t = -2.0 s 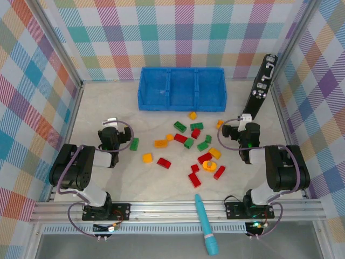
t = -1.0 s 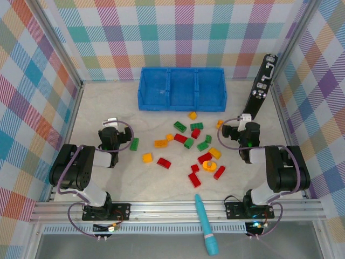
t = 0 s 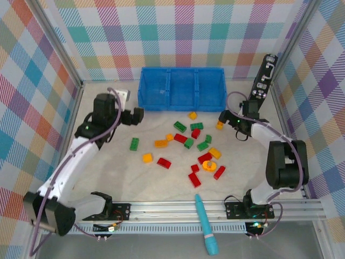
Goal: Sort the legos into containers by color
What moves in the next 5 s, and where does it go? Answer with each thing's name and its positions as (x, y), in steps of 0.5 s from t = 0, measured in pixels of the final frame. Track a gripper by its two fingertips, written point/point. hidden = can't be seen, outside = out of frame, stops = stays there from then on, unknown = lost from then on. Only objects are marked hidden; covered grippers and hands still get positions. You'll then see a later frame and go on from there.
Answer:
small yellow brick: (220, 125) (220, 125) (220, 125) (220, 125) (221, 119) (220, 90) (213, 103) (204, 104) stops
robot's left gripper: (120, 105)/(140, 109) (115, 106)/(136, 111) (99, 88)/(123, 88) (85, 94)/(109, 91) (79, 82)/(105, 80) (86, 83)/(110, 82) (97, 83)/(119, 87) (107, 85)/(126, 92) (109, 85)/(127, 93) (109, 86)/(127, 93) (105, 85)/(125, 93)
robot's right gripper: (222, 118)/(237, 125) (213, 119)/(228, 125) (214, 121)/(228, 126) (215, 123)/(227, 126) (218, 121)/(223, 122) (220, 83)/(225, 84) (210, 89)/(219, 89) (212, 95)/(225, 95) (205, 132)/(218, 134) (204, 137)/(214, 139) (208, 135)/(213, 136)

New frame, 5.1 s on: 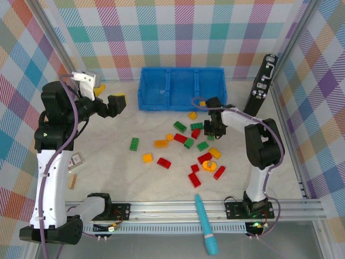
small green brick: (211, 137) (202, 122) (193, 108) (185, 96) (183, 95) stops
robot's right gripper: (208, 133)/(213, 134) (195, 78)/(200, 77) (185, 87)/(190, 86) (186, 91)/(193, 88) (191, 103)/(201, 103) (185, 115)/(198, 116) (187, 116)/(200, 116) (189, 116)/(198, 116) (191, 117)/(198, 117) (200, 95)/(207, 94) (207, 85)/(215, 85)

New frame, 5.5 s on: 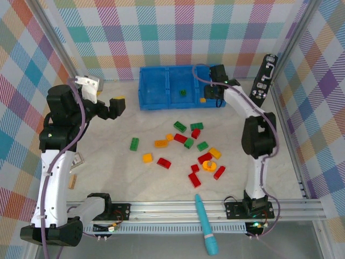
long yellow brick: (215, 153) (215, 153) (215, 153) (214, 152) (214, 152) (215, 151) (215, 151) (216, 152) (217, 153) (217, 145) (214, 105)
robot's right gripper: (208, 93)/(217, 93) (215, 143)/(228, 145) (211, 155)/(225, 159) (207, 149)/(220, 153) (211, 152)/(225, 156) (212, 146)/(226, 151) (210, 146)/(224, 150) (213, 148)/(224, 150) (214, 150)/(222, 151) (213, 146)/(218, 147) (213, 96)/(218, 96)

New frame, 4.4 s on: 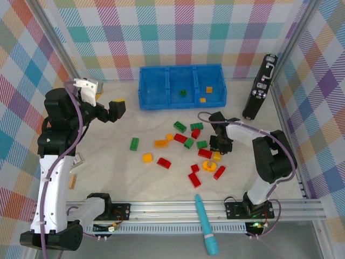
long yellow brick: (217, 154) (215, 108) (210, 94) (209, 97) stops
long red brick: (219, 173) (219, 173) (219, 173) (219, 173) (219, 173) (219, 173) (219, 173) (219, 173) (222, 176) (223, 176) (219, 155)
robot's right gripper: (215, 150)/(220, 151) (213, 104)/(218, 104) (209, 89)/(215, 89) (208, 87)/(218, 86) (219, 108)/(229, 110) (221, 159)/(230, 166) (218, 165)/(226, 174) (216, 165)/(223, 173) (223, 172)/(230, 179) (222, 173)/(228, 179) (220, 154)/(224, 156)

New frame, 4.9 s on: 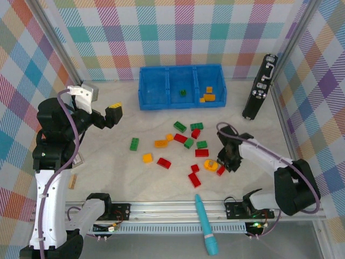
long red brick: (202, 153) (201, 151) (201, 151) (201, 151) (201, 151) (201, 151) (201, 151) (201, 151) hidden (201, 151) (199, 146)
long red brick: (222, 169) (208, 98) (172, 80) (165, 73) (158, 77) (151, 94) stops
rounded yellow piece: (211, 165) (204, 160) (204, 160) (204, 160) (204, 160) (204, 160) (204, 160) (204, 160) (204, 160) (205, 160) (201, 144)
robot's left gripper: (97, 93)/(120, 103) (96, 93)/(119, 103) (94, 92)/(118, 102) (94, 93)/(117, 103) (94, 93)/(117, 103) (94, 93)/(117, 103) (89, 95)/(114, 106) (95, 94)/(118, 105) stops
robot's right gripper: (222, 165)/(226, 168) (206, 93)/(210, 94) (171, 74)/(174, 73) (161, 74)/(165, 72) (157, 79)/(162, 75) (160, 84)/(165, 80) (185, 102)/(199, 101) (196, 146)/(215, 150) (195, 159)/(212, 162) (199, 162)/(212, 164) (197, 145)/(209, 146)

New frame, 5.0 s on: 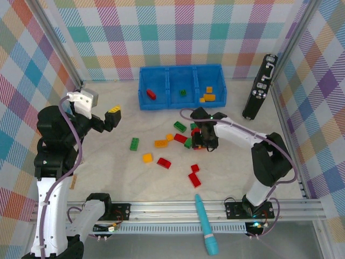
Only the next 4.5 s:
rounded yellow piece: (201, 144) (209, 94) (206, 91) (202, 93) (202, 93) (202, 93) (202, 93) (202, 93) (202, 93) hidden
robot's left gripper: (94, 94)/(118, 105) (94, 94)/(117, 106) (94, 96)/(118, 107) (95, 96)/(118, 109) (97, 98)/(120, 113) (100, 99)/(122, 116) stops
robot's right gripper: (197, 146)/(209, 146) (208, 91)/(219, 93) (205, 88)/(215, 90) (202, 89)/(216, 92) (196, 125)/(212, 125) (193, 143)/(208, 141) (192, 147)/(208, 144) (194, 147)/(208, 145) (197, 148)/(208, 146) (187, 114)/(198, 112)

